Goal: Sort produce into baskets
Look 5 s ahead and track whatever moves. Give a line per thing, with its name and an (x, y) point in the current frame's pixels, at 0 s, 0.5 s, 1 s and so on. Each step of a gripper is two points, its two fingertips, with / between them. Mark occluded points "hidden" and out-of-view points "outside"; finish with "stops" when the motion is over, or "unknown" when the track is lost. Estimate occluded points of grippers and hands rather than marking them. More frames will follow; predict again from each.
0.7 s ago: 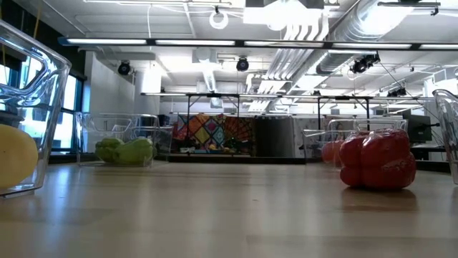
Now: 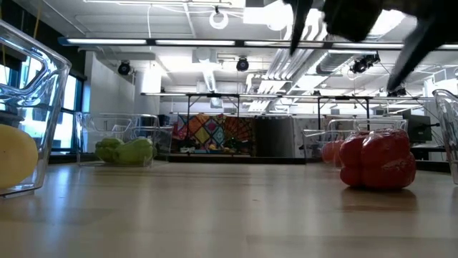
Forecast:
red bell pepper: (377, 159) (377, 159) (361, 159) (343, 136) (333, 102) hidden hidden hidden hidden hidden hidden
robot's left gripper: outside outside outside outside outside outside outside outside outside outside (176, 40)/(177, 6)
robot's right gripper: (296, 53)/(390, 87) (339, 130)/(430, 136) (322, 166)/(404, 170) (310, 186)/(376, 188) (332, 42)/(359, 56) outside outside outside outside outside/(403, 50) outside/(376, 38)

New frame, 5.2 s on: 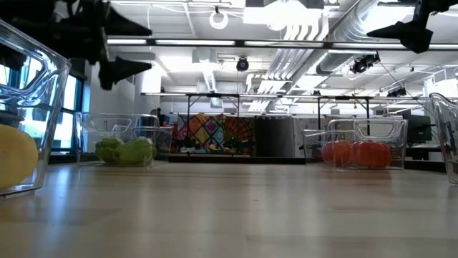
robot's left gripper: (156, 61)/(156, 29) (138, 87)/(138, 57) (137, 88)/(137, 59) (137, 89)/(137, 59) (137, 89)/(137, 60) (126, 68)/(121, 35) (125, 59)/(117, 24) (124, 61)/(117, 27) (125, 68)/(116, 52) stops
robot's right gripper: outside/(367, 35) outside/(347, 43) (357, 15)/(338, 57) (349, 105)/(347, 121) (361, 112)/(351, 128) (362, 65)/(348, 90) (363, 53)/(349, 80) stops

